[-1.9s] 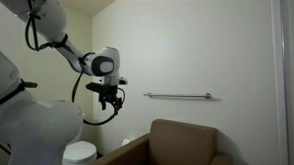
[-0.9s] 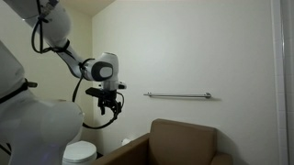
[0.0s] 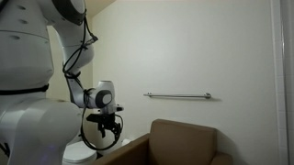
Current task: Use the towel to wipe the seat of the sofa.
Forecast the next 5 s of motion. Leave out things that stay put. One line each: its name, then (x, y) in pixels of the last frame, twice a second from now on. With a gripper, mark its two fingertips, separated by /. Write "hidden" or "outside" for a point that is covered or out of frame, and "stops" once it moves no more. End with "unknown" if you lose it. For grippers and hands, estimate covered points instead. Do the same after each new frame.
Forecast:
gripper: (116, 140)/(104, 137) (131, 142)/(120, 140) (151, 159)/(139, 156) outside outside outside outside outside outside outside outside

